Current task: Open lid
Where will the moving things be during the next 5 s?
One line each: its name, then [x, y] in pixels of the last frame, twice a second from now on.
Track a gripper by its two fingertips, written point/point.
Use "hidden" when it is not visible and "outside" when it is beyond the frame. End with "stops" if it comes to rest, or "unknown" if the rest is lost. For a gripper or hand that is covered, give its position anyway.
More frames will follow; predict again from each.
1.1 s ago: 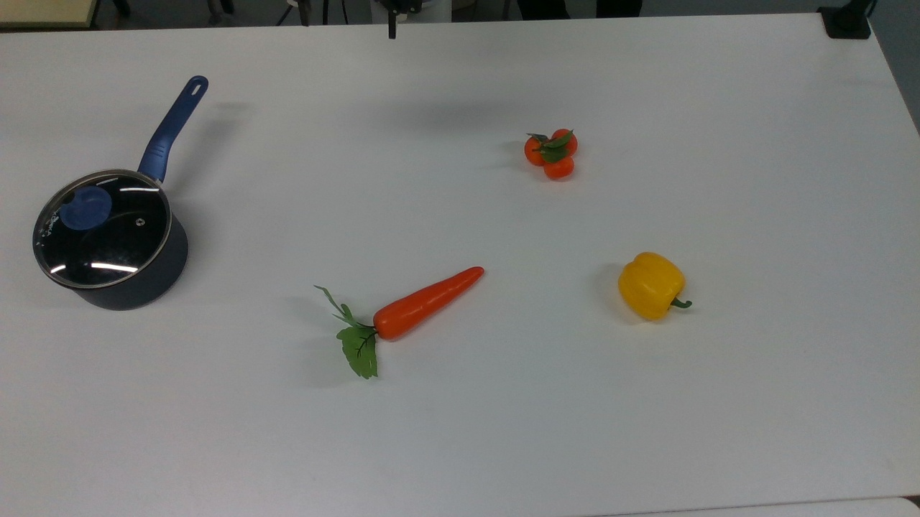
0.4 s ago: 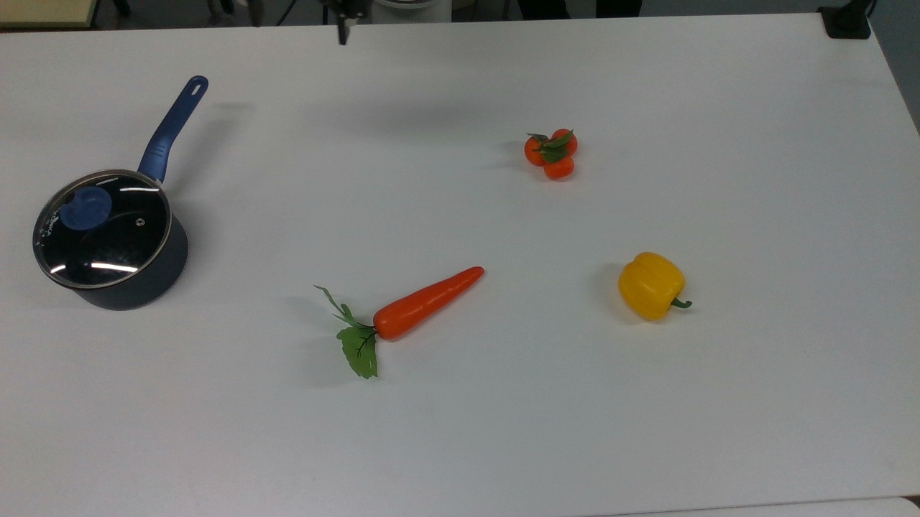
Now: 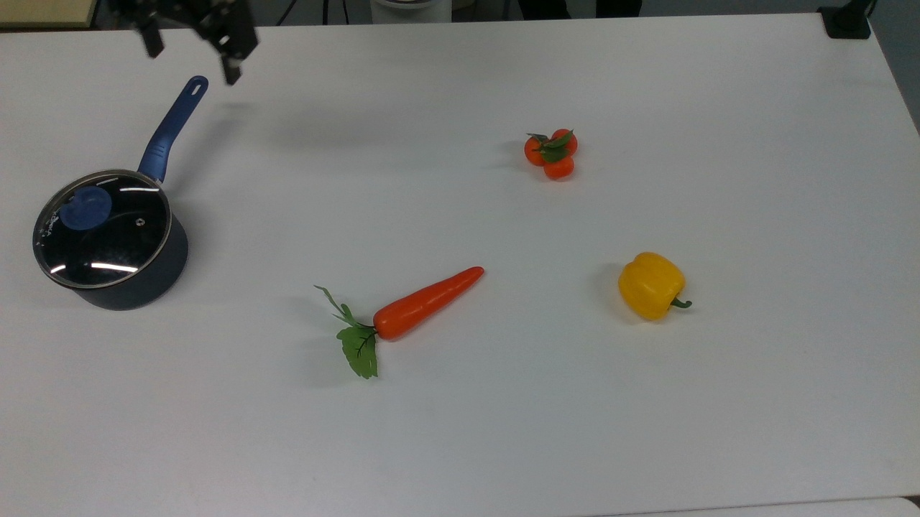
glass lid with blue knob: [102, 228] [102, 228] [102, 228] [102, 228] [102, 228] [101, 228] [94, 223] [173, 209] [297, 208] [368, 216] [379, 236]
gripper: [161, 53]/[233, 78] [67, 100]/[122, 132] [58, 159]/[110, 191] [61, 187]/[113, 217] [61, 197]/[108, 225] [70, 206]/[103, 225] [63, 200]/[96, 220] [122, 181]/[160, 197] [278, 192]/[320, 199] [350, 199]/[391, 202] [357, 223]/[397, 226]

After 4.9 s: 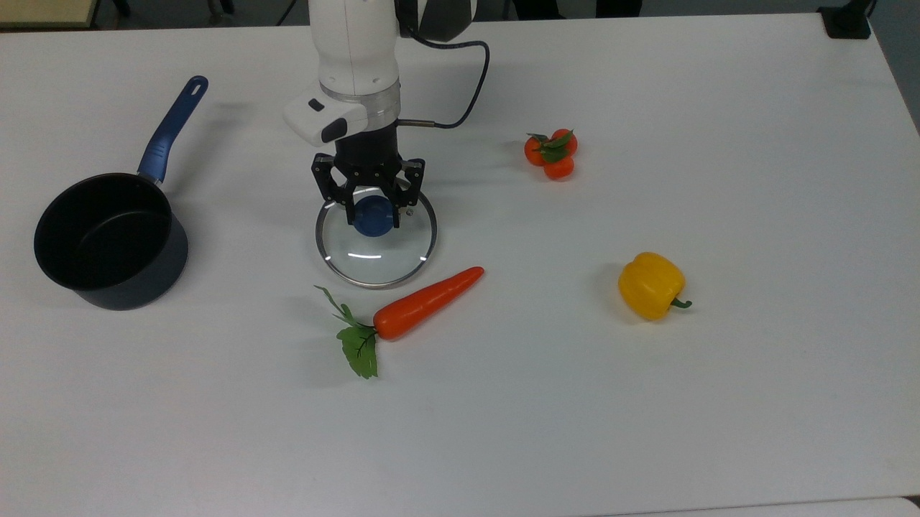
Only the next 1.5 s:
gripper: [355, 221]/[395, 224] [364, 224]/[410, 226] [353, 211]/[417, 213] [342, 114]/[416, 120]

